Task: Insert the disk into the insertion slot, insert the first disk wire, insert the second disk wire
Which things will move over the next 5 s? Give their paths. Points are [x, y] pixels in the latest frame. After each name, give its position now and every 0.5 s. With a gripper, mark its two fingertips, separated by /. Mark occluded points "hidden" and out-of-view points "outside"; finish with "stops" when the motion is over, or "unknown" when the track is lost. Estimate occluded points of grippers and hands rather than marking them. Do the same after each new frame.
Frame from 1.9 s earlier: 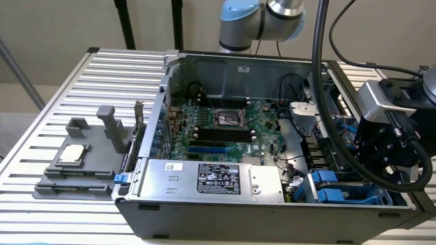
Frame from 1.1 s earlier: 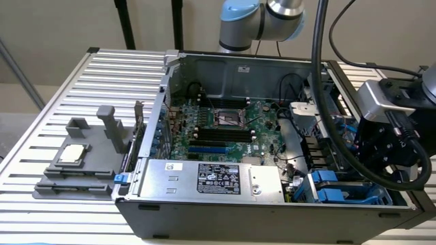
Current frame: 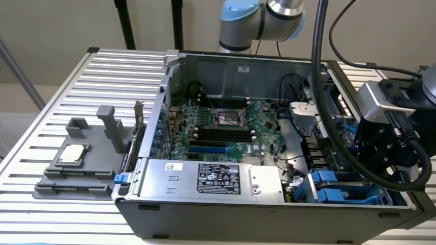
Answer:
gripper: [353, 172]/[355, 176] [355, 168]/[358, 176] [355, 165]/[359, 174] [348, 165]/[351, 173] [344, 165]/[347, 173] [345, 165]/[347, 173] [345, 165]/[348, 173] [342, 164]/[345, 173] [336, 162]/[339, 171] [341, 151]/[344, 160] [345, 146]/[348, 154]

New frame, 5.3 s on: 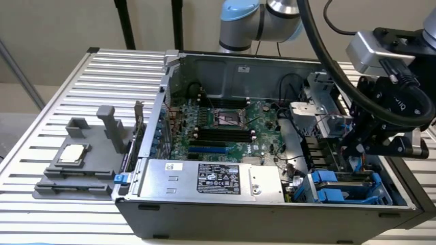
gripper: [348, 145]/[351, 154] [348, 141]/[351, 149] [351, 141]/[354, 149] [352, 142]/[355, 151] [352, 144]/[355, 152] [352, 146]/[355, 154] [353, 148]/[354, 152] [349, 148]/[351, 152] [348, 152]/[349, 155] [347, 159]/[349, 162] [347, 163]/[348, 167]

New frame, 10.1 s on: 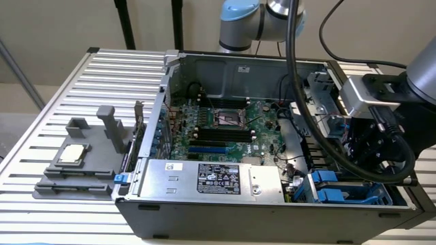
gripper: [349, 169]/[350, 173] [347, 170]/[349, 173] [347, 170]/[348, 174] [346, 171]/[348, 175] [347, 171]/[348, 175] [348, 165]/[352, 174] [348, 165]/[351, 173] [347, 164]/[352, 175] [346, 161]/[353, 177] [348, 166]/[351, 173] [348, 171]/[348, 172]

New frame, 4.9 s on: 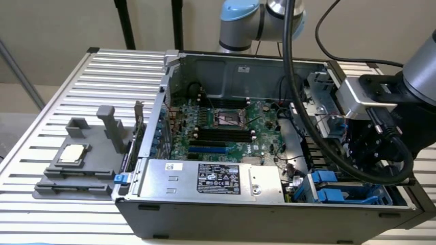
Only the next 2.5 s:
gripper: [348, 170]/[348, 171] [347, 171]/[348, 172] [346, 172]/[347, 173] [346, 171]/[347, 172] [341, 168]/[342, 169] [338, 168]/[338, 169]

